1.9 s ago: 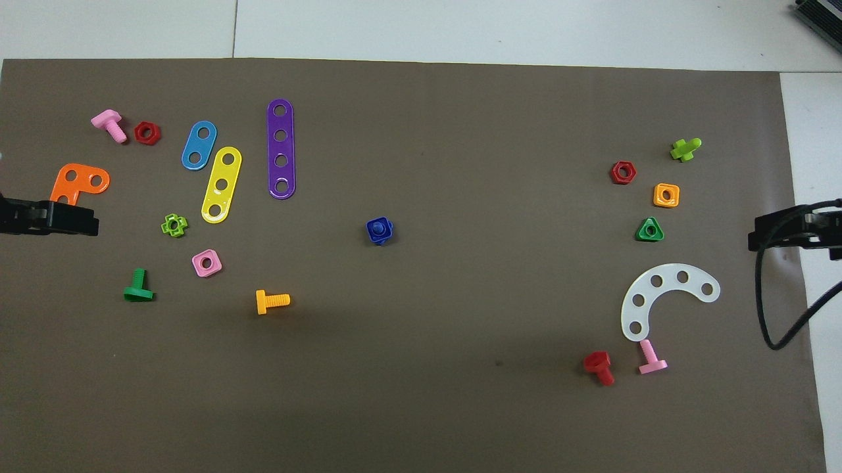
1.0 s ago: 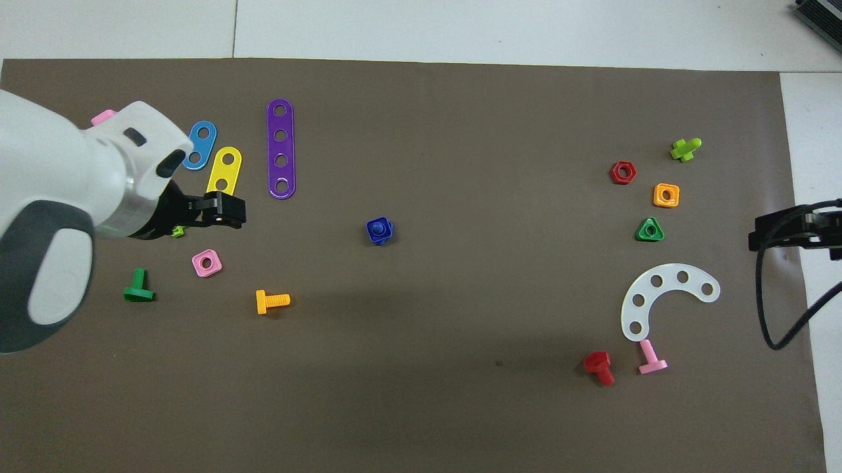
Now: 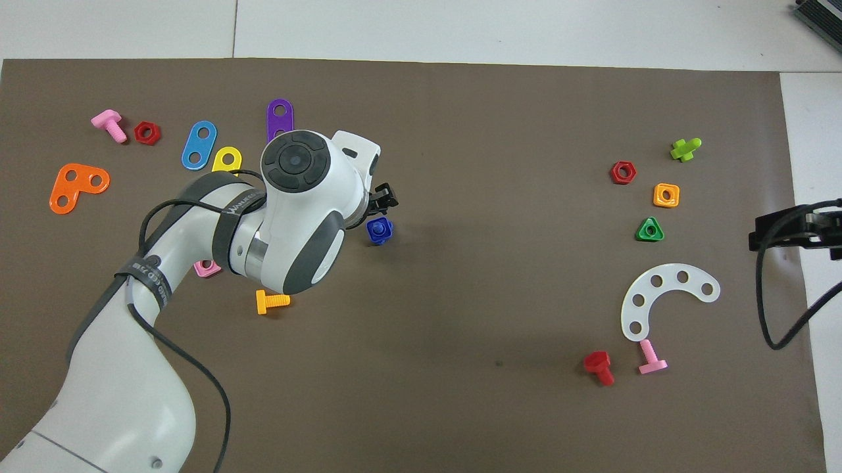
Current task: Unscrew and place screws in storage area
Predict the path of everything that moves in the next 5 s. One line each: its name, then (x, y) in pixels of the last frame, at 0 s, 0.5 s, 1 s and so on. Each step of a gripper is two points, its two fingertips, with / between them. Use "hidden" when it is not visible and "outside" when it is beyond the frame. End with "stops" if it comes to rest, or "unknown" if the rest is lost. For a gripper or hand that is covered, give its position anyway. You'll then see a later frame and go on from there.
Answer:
blue square nut: (379, 229) (379, 229) (379, 229) (381, 230) (381, 230) (379, 229) (376, 225) (354, 208) (278, 215) (263, 233) (267, 238)
robot's left gripper: (379, 206)/(337, 224) (384, 220)/(346, 233) (389, 220)/(353, 233) (387, 217)/(353, 226) (387, 217)/(356, 223) (385, 220)/(361, 224) (381, 217)/(359, 221) (367, 191)/(344, 198) (282, 208)/(258, 210) (275, 226)/(251, 227) (266, 223)/(218, 224)
robot's right gripper: (833, 250)/(755, 242) (834, 250)/(756, 242) (838, 252)/(760, 242) (838, 252)/(760, 243) (838, 252)/(760, 243) (838, 253)/(761, 243) (839, 253)/(761, 243) (838, 252)/(760, 243) (714, 225)/(643, 221) (459, 206)/(407, 196) (405, 209)/(366, 205)

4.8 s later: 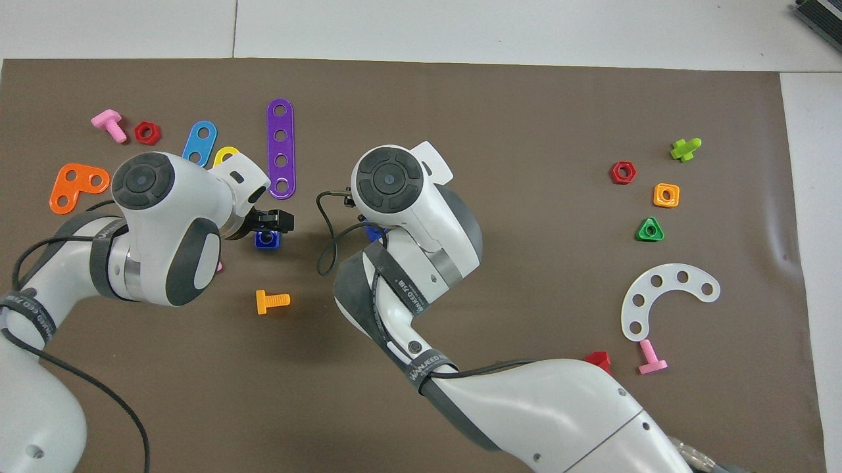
blue triangular-head screw: (375, 229) hidden hidden (545, 183) (586, 213) (605, 233) stops
robot's left gripper: (281, 224)/(237, 226) (198, 220)/(147, 219) (120, 227)/(63, 225) (56, 252)/outside (42, 266)/outside (35, 243)/outside (58, 234)/outside (89, 240)/(15, 234) stops
robot's right gripper: (417, 211)/(372, 205) (388, 222)/(363, 221) (383, 226)/(374, 226) (485, 173)/(475, 173) (612, 209)/(603, 210) (621, 230)/(612, 231) (623, 231)/(606, 233) (690, 213)/(638, 211) (829, 232)/(755, 226) outside/(782, 234) outside/(774, 234)

